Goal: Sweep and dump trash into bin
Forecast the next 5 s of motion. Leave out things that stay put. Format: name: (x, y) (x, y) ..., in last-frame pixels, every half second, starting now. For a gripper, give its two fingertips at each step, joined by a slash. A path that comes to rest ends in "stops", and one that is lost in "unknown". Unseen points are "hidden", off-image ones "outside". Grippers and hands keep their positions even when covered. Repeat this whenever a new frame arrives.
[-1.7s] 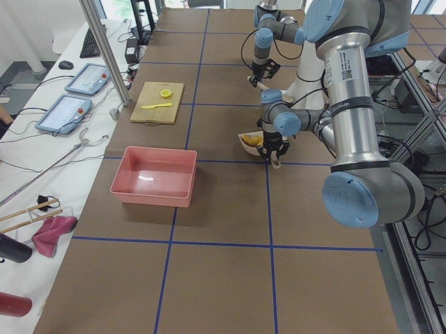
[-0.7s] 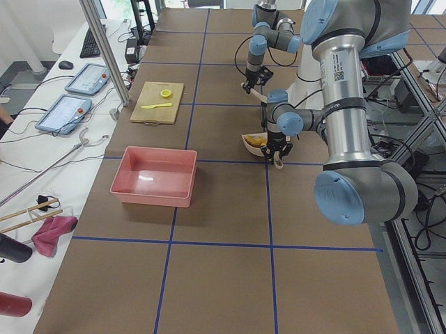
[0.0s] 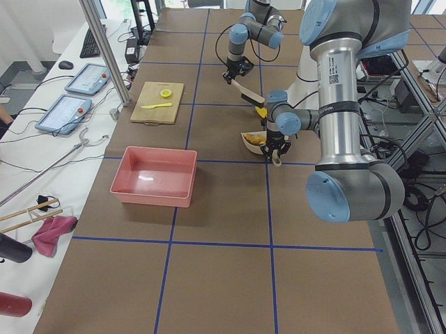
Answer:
beige dustpan: (261, 144) (261, 142) (261, 140) (261, 139) (260, 137) (260, 136) stops
hand brush with black bristles: (249, 95) (249, 91) (250, 88) (251, 85) (251, 89) (251, 93) (250, 95) (248, 93) (246, 87) (249, 88) (252, 89)
brown potato: (263, 141) (263, 140) (263, 138) (263, 136) (262, 135) (262, 134) stops
tan ginger root: (253, 138) (253, 137) (252, 135) (252, 133) (252, 132) (252, 131) (252, 130) (252, 131) (251, 132) (251, 130) (250, 128)
robot's left gripper: (271, 162)/(277, 161) (270, 160)/(277, 159) (270, 159)/(277, 158) (269, 157)/(276, 156) (269, 155)/(275, 154) (269, 153)/(276, 152) (270, 153)/(276, 152) (270, 153)/(276, 152) (270, 155)/(276, 154) (270, 155)/(277, 154) (269, 150)/(276, 149)
robot's right gripper: (232, 82)/(229, 84) (225, 75)/(222, 77) (229, 70)/(226, 72) (233, 74)/(231, 77) (235, 80)/(233, 83) (233, 83)/(231, 86) (232, 83)/(230, 86) (229, 83)/(227, 86) (226, 73)/(224, 76) (231, 75)/(229, 78) (236, 80)/(234, 83)

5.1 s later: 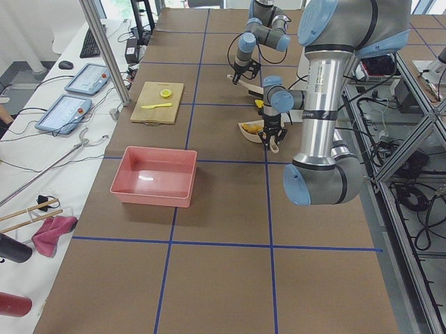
beige dustpan: (259, 132) (258, 131) (258, 130) (257, 130) (257, 129) (256, 128) (254, 126) (251, 121) (247, 117) (243, 110) (232, 98)
hand brush with black bristles: (252, 89) (250, 96) (248, 100) (248, 103) (248, 105) (242, 99) (231, 87) (215, 71) (199, 55) (186, 41) (186, 36)
yellow corn cob: (264, 106) (260, 111) (258, 114) (256, 117) (254, 119) (254, 119) (253, 117) (249, 112) (245, 107) (241, 100) (232, 89)
brown potato: (261, 131) (260, 130) (260, 129) (259, 128) (259, 128) (258, 127) (257, 125) (254, 119) (251, 114) (247, 108) (238, 96)
tan ginger root: (250, 128) (250, 127) (249, 126) (249, 126) (248, 125) (248, 124) (247, 122) (244, 117) (240, 112) (235, 106) (224, 95)
robot's left gripper: (269, 150)/(275, 149) (268, 148)/(275, 147) (268, 148)/(275, 147) (268, 148)/(275, 147) (267, 148)/(273, 147) (266, 145)/(272, 144) (265, 143)/(272, 142) (262, 137)/(268, 136) (257, 128)/(263, 128) (253, 122)/(260, 122) (246, 111)/(252, 110)
robot's right gripper: (237, 81)/(235, 84) (235, 88)/(233, 92) (233, 95)/(231, 99) (234, 100)/(232, 104) (233, 99)/(231, 103) (225, 89)/(222, 93) (213, 72)/(210, 76) (198, 47)/(194, 50) (192, 34)/(188, 34) (201, 30)/(197, 29) (207, 31)/(205, 30)

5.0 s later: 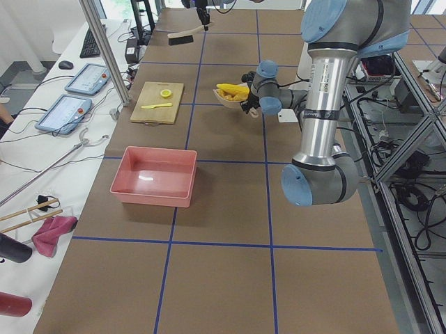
beige dustpan: (233, 98) (217, 93) (202, 102) (188, 119) (174, 136) (170, 154) (172, 172) (171, 181) (171, 190) (164, 190) (158, 189)
hand brush with black bristles: (185, 36) (195, 34) (205, 38) (215, 45) (226, 53) (231, 56) (232, 56) (234, 57) stops
yellow corn cob: (233, 89) (215, 85) (198, 94) (182, 113) (166, 131) (162, 149) (166, 167) (164, 174) (162, 179) (162, 176) (161, 172)
brown potato: (240, 97) (224, 94) (210, 103) (197, 119) (184, 136) (181, 153) (183, 171) (181, 178) (179, 184) (164, 175) (149, 167)
tan ginger root: (226, 95) (207, 91) (191, 102) (176, 123) (162, 144) (157, 162) (159, 179) (158, 186) (157, 193) (152, 185) (147, 177)
robot's left gripper: (246, 112)/(252, 111) (233, 108)/(239, 107) (213, 113)/(219, 110) (207, 120)/(212, 116) (201, 146)/(205, 140) (198, 168)/(203, 162) (201, 185)/(207, 179) (203, 202)/(208, 196) (195, 195)/(201, 190) (178, 186)/(184, 181) (175, 186)/(183, 182)
robot's right gripper: (206, 31)/(205, 30) (213, 33)/(213, 31) (227, 36)/(228, 34) (238, 43)/(238, 41) (246, 54)/(246, 52) (250, 57)/(250, 55) (250, 56)/(250, 54) (249, 55)/(249, 53) (249, 56)/(249, 53) (244, 51)/(244, 44) (238, 36)/(236, 29)

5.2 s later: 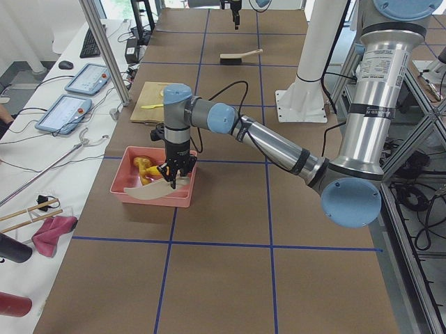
beige dustpan: (155, 189) (155, 189) (149, 169) (173, 144) (205, 118) (215, 116) (222, 118) (230, 120) stops
tan ginger root: (144, 174) (136, 178) stops
robot's left gripper: (174, 188)/(182, 185) (175, 187)/(184, 184) (169, 172)/(178, 170) (173, 149)/(183, 149) (192, 122)/(200, 123) (210, 118)/(216, 119) (219, 123)/(225, 124) (220, 126)/(226, 127) (218, 125)/(226, 126) (212, 124)/(229, 125) (197, 126)/(216, 124)
robot's right gripper: (236, 30)/(234, 23) (233, 20)/(233, 13) (231, 10)/(232, 4) (229, 7)/(230, 1) stops

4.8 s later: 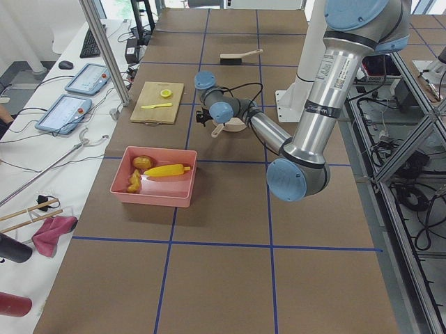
robot's left gripper: (205, 126)/(223, 125) (181, 126)/(200, 120) (169, 131)/(185, 120) (168, 167)/(178, 149) (191, 208)/(193, 183) (196, 236)/(196, 210) (192, 253)/(193, 226) (191, 254)/(190, 228) (193, 258)/(191, 232) (193, 259)/(191, 232) (190, 256)/(190, 229)

